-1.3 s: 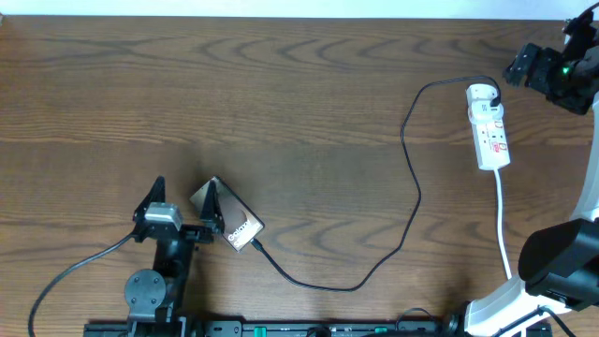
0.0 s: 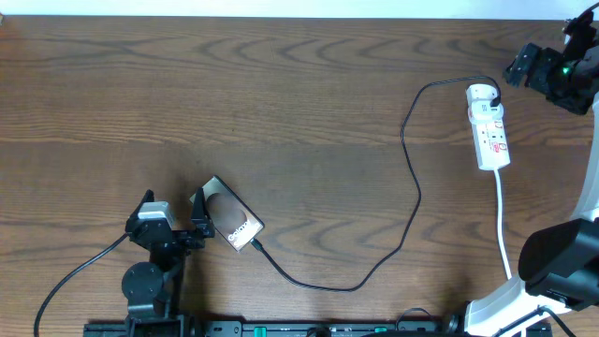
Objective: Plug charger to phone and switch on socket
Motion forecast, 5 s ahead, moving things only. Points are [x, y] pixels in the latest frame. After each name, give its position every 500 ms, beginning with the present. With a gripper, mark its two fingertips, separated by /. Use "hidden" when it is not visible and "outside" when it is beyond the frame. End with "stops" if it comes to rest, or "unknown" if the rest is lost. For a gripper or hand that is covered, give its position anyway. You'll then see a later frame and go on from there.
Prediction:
robot's right gripper: [507, 71]/[552, 92] [507, 71]/[552, 92] [508, 15]/[566, 26] [446, 114]/[502, 111] [436, 179]/[486, 179] [438, 190]/[487, 192] [431, 192]/[483, 190] stops

